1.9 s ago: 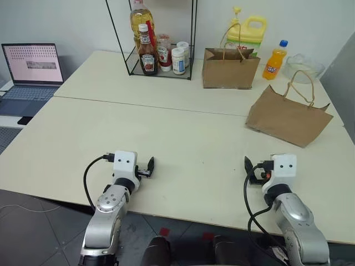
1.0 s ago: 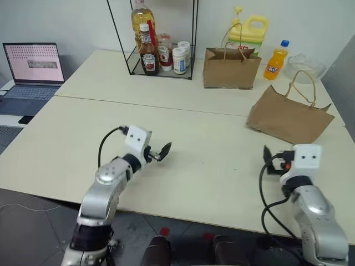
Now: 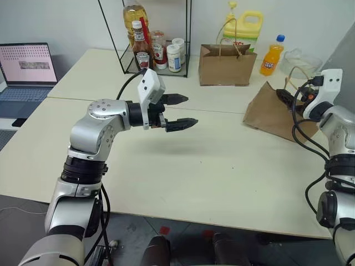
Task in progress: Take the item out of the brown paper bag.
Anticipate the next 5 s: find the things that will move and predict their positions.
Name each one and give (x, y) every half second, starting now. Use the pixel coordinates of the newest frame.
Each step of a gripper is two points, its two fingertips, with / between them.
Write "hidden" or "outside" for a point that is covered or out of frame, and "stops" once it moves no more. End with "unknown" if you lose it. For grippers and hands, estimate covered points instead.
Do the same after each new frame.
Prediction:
left gripper: (199, 121)/(189, 99) (197, 120)/(187, 98) (196, 119)/(185, 96) (196, 118)/(185, 96) (197, 118)/(186, 96) (197, 118)/(186, 96) (197, 118)/(186, 95) (197, 117)/(185, 95) (196, 116)/(185, 94) stops
right gripper: (276, 90)/(300, 87) (272, 88)/(279, 85) (272, 86)/(277, 84) (276, 81)/(293, 79) (272, 83)/(289, 80) (273, 83)/(279, 81) (277, 84)/(280, 82) (280, 85)/(282, 82) (282, 85)/(285, 83) (279, 86)/(282, 83) (277, 85)/(280, 83)

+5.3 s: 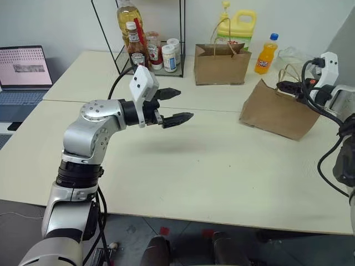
brown paper bag: (281, 110) (275, 106) (268, 103) (253, 101) (216, 108) (203, 115) (202, 116) (202, 115) (202, 120) (202, 139) (204, 155)
left gripper: (194, 114)/(181, 93) (194, 115)/(182, 93) (193, 116)/(180, 95) (188, 119)/(173, 99) (172, 124)/(154, 108) (163, 128)/(143, 113) (157, 120)/(138, 104) (160, 98)/(140, 83) (177, 98)/(162, 82) (183, 134)/(182, 111) (181, 160)/(186, 132)
right gripper: (276, 85)/(279, 83) (267, 82)/(270, 79) (262, 78)/(264, 75) (248, 77)/(250, 74) (208, 87)/(210, 84) (191, 98)/(195, 93) (200, 104)/(211, 92) (221, 121)/(238, 108) (234, 136)/(258, 127) (247, 135)/(271, 126) (242, 150)/(263, 136)

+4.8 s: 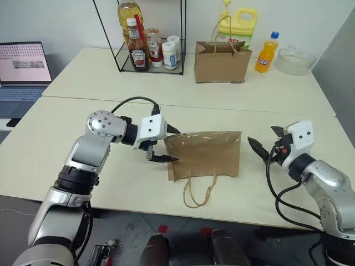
brown paper bag: (204, 156) (204, 155) (205, 156) (205, 153) (205, 149) (203, 149) (202, 148) (203, 145) (202, 142) (205, 142) (206, 141)
left gripper: (180, 160)/(181, 133) (185, 172)/(195, 143) (194, 183)/(207, 163) (203, 165)/(208, 157) (206, 148)/(206, 145) (204, 146)/(204, 144) (204, 144)/(204, 142) (202, 131)/(202, 129) (199, 102)/(199, 100) (200, 97)/(200, 95) (201, 93)/(201, 90)
right gripper: (247, 137)/(271, 126) (239, 161)/(257, 144) (240, 175)/(255, 154) (237, 193)/(245, 167) (225, 201)/(225, 174) (210, 197)/(208, 174) (206, 187)/(206, 180) (211, 183)/(212, 181) (211, 183)/(212, 181) (226, 186)/(230, 170) (235, 175)/(247, 148)

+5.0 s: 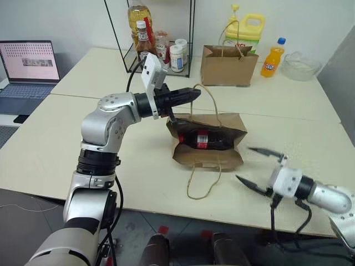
brown paper bag: (206, 141) (208, 141) (209, 140) (210, 140) (211, 142) (209, 140) (206, 135) (203, 131) (202, 128) (202, 128) (199, 121)
cola bottle with red cap: (206, 140) (207, 139) (207, 139) (207, 139) (207, 141) (214, 140) (225, 136) (236, 133) (263, 127) (269, 141) (268, 144)
left gripper: (201, 93)/(201, 90) (202, 92)/(202, 89) (203, 91)/(203, 88) (204, 90)/(203, 88) (205, 91)/(205, 89) (205, 91)/(205, 89) (204, 91)/(204, 89) (203, 90)/(203, 88) (203, 90)/(202, 88) (203, 90)/(202, 88) (189, 82)/(180, 74)
right gripper: (235, 175)/(247, 148) (219, 157)/(234, 137) (202, 138)/(221, 125) (202, 140)/(217, 124) (204, 147)/(212, 130) (211, 148)/(219, 130) (223, 147)/(232, 125) (235, 145)/(245, 121) (259, 141)/(273, 118) (266, 153)/(278, 134) (248, 142)/(267, 126)

